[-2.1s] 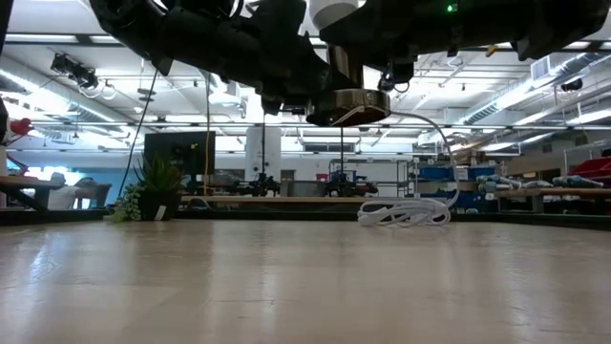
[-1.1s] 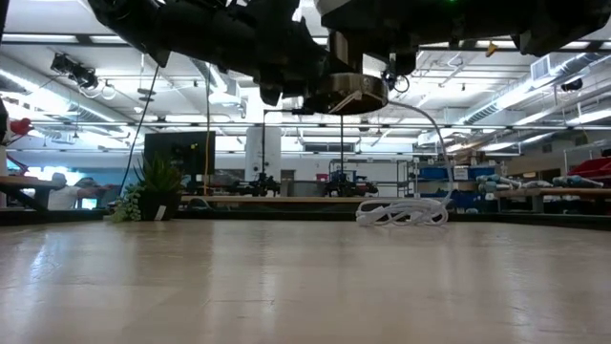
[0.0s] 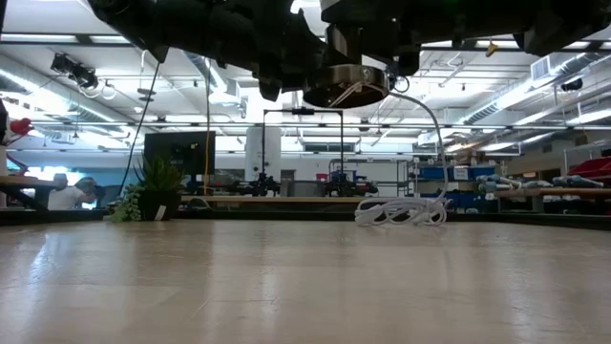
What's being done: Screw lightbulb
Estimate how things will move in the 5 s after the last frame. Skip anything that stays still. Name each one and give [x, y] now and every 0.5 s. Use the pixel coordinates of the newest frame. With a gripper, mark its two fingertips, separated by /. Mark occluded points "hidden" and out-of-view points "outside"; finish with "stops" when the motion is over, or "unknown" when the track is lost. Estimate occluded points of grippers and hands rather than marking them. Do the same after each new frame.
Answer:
brushed metal lamp base with white cord: [346, 72] [344, 76] [339, 84] [334, 98] [327, 110] [311, 140] [308, 145] stops
white light bulb: [340, 0] [340, 1] [348, 10] [359, 59] [391, 194] hidden hidden hidden hidden hidden hidden
robot's left gripper: [343, 73]/[350, 62] [342, 75]/[349, 64] [339, 86]/[345, 78] [332, 106]/[337, 101] [325, 118]/[329, 117] [310, 143]/[313, 142] [309, 146]/[312, 143] stops
robot's right gripper: [322, 19]/[336, 42] [328, 9]/[343, 34] outside/[383, 19] outside outside/[390, 8] outside outside outside outside outside outside

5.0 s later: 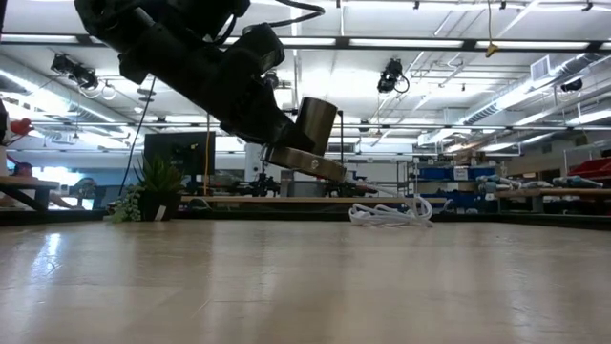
brushed metal lamp base with white cord: [306, 145] [293, 161] [287, 166] [285, 167] [284, 168] [283, 168] [293, 155] [327, 104] [337, 79] [347, 53] [353, 37]
white light bulb: hidden hidden hidden hidden hidden hidden [594, 182] [530, 89] hidden hidden hidden
robot's left gripper: [308, 148]/[309, 145] [296, 158]/[295, 159] [292, 162]/[291, 163] [290, 163]/[289, 164] [289, 163]/[287, 165] [288, 164]/[286, 165] [293, 159]/[292, 159] [338, 88]/[338, 73] [350, 48]/[350, 26] [350, 51]/[350, 29] [351, 42]/[352, 21]
robot's right gripper: outside outside outside outside outside outside outside [480, 51]/[491, 73] outside outside outside

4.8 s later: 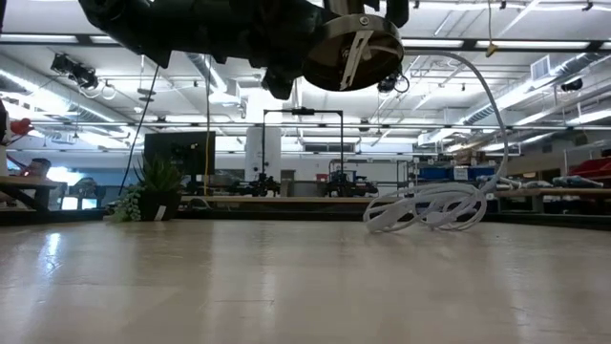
brushed metal lamp base with white cord: [352, 40] [353, 32] [349, 17] [348, 17] [348, 15] [349, 5] [351, 7] [343, 31] [316, 80] [309, 167] [305, 202]
white light bulb: hidden hidden hidden hidden hidden hidden [338, 76] [321, 170] [307, 202] [301, 205] [297, 205]
robot's left gripper: [350, 47]/[351, 27] [351, 35]/[351, 14] [345, 20]/outside [346, 16]/outside [346, 16]/outside [346, 11]/outside [346, 9]/outside [343, 34]/[343, 15] [320, 85]/[317, 68] [308, 171]/[305, 165] [312, 207]/[311, 205]
robot's right gripper: outside outside outside outside outside outside outside outside outside/[364, 6] [334, 48]/[341, 64] [330, 98]/[335, 107]

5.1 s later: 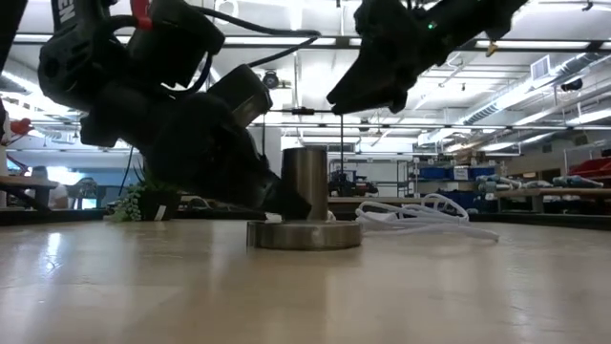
white light bulb: [297, 205] [300, 205] [297, 205] [298, 205] [299, 205] [297, 205] [284, 206] [264, 207] [245, 207] [237, 207] [224, 208]
robot's left gripper: [310, 211]/[309, 209] [309, 182]/[312, 169] [300, 137]/[299, 116] [301, 148]/[299, 135] [272, 136]/[267, 121] [254, 158]/[246, 147] [250, 162]/[242, 150] [250, 161]/[242, 149] [250, 162]/[242, 151] [234, 183]/[233, 179] [172, 167]/[172, 167]
robot's right gripper: [328, 101]/[333, 113] [318, 92]/[327, 109] [318, 88]/[327, 103] [319, 86]/[328, 100] [307, 143]/[317, 152] [314, 172]/[300, 175] [310, 194]/[296, 193] [300, 216]/[290, 213] [278, 201]/[272, 202] [276, 160]/[279, 170] [271, 160]/[272, 168]

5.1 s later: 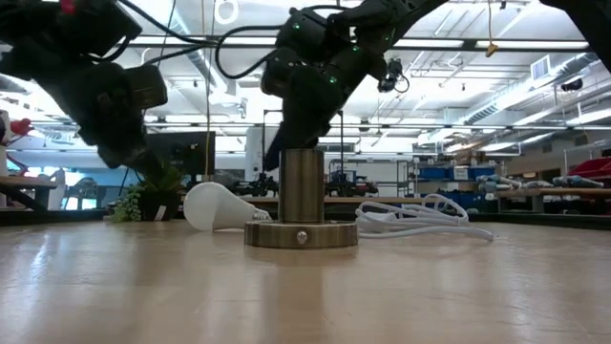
white light bulb: [221, 208] [227, 208] [230, 208] [232, 208] [232, 190] [228, 146] [223, 101] [230, 50] [253, 53] [297, 142] [317, 195]
robot's left gripper: [163, 176]/[163, 176] [182, 202]/[182, 202] [195, 194]/[195, 194] [202, 191]/[202, 191] [207, 185]/[207, 185] [225, 142]/[225, 142] [222, 35]/[222, 35] [222, 34]/[222, 34] [231, 41]/[231, 41] [248, 68]/[248, 68] [249, 70]/[249, 70]
robot's right gripper: [264, 160]/[264, 167] [251, 171]/[248, 178] [248, 195]/[243, 194] [246, 211]/[240, 209] [244, 210]/[239, 208] [244, 208]/[240, 206] [234, 115]/[231, 121] [256, 43]/[253, 57] [279, 31]/[279, 48] [312, 133]/[316, 140] [339, 195]/[343, 199]

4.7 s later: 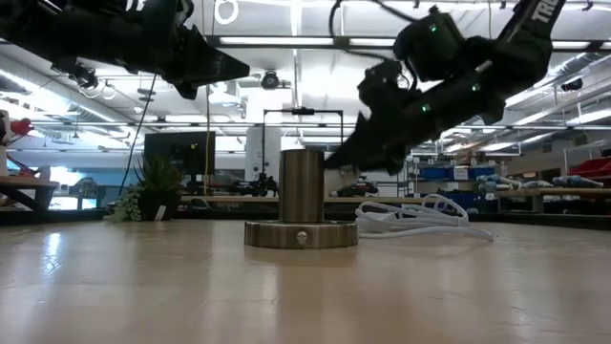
white light bulb: [315, 176] [318, 208] [315, 206] [302, 206] [289, 206] [277, 207] [271, 207] [255, 163] [277, 89] [284, 68] [284, 56]
robot's left gripper: [249, 69]/[249, 69] [248, 71]/[248, 71] [248, 74]/[248, 74] [248, 74]/[248, 74] [246, 82]/[246, 82] [246, 81]/[246, 81] [246, 83]/[246, 83] [246, 83]/[246, 83] [249, 20]/[249, 20] [264, 32]/[264, 32] [270, 17]/[270, 17]
robot's right gripper: [325, 167]/[329, 173] [337, 189]/[342, 194] [330, 178]/[344, 192] [316, 222]/[333, 228] [296, 207]/[300, 206] [297, 213]/[299, 214] [284, 222]/[288, 223] [265, 188]/[267, 191] [283, 106]/[283, 117] [285, 85]/[285, 101] [283, 70]/[282, 87]

